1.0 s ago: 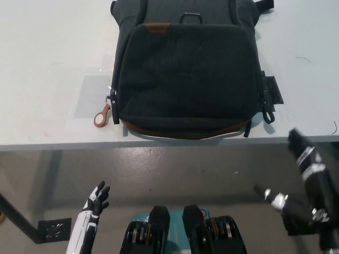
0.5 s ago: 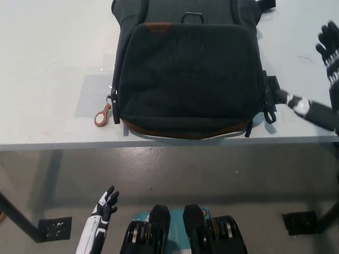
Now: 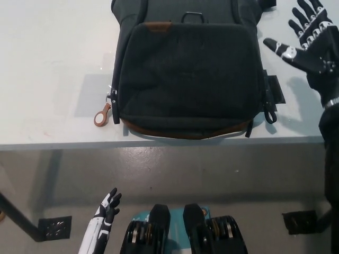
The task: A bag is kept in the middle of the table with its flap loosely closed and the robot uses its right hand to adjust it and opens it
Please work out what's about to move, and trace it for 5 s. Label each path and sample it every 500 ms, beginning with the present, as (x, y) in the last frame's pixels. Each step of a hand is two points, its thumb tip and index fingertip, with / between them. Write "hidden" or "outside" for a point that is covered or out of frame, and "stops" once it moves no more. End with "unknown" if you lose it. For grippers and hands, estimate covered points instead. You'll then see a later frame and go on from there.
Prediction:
dark grey backpack: (189, 67) (189, 67) (186, 67) (186, 67) (190, 67) (193, 68) (191, 70) (191, 101) stops
left robot hand: (111, 208)/(115, 188) (113, 208)/(117, 188) (115, 208)/(117, 187) (117, 206)/(118, 186) (118, 200)/(119, 180) (118, 195)/(119, 175) (120, 190)/(121, 170) (117, 180)/(119, 160) (115, 171)/(116, 151) (111, 173)/(114, 153) (106, 185)/(110, 166)
right robot hand: (265, 41)/(309, 0) (241, 25)/(265, 0) (215, 25)/(236, 0) (215, 35)/(231, 14) (244, 55)/(251, 48) (249, 90)/(257, 76) (259, 133)/(270, 106) (243, 218)/(254, 161) (255, 245)/(267, 187) (272, 247)/(290, 195) (271, 238)/(296, 188)

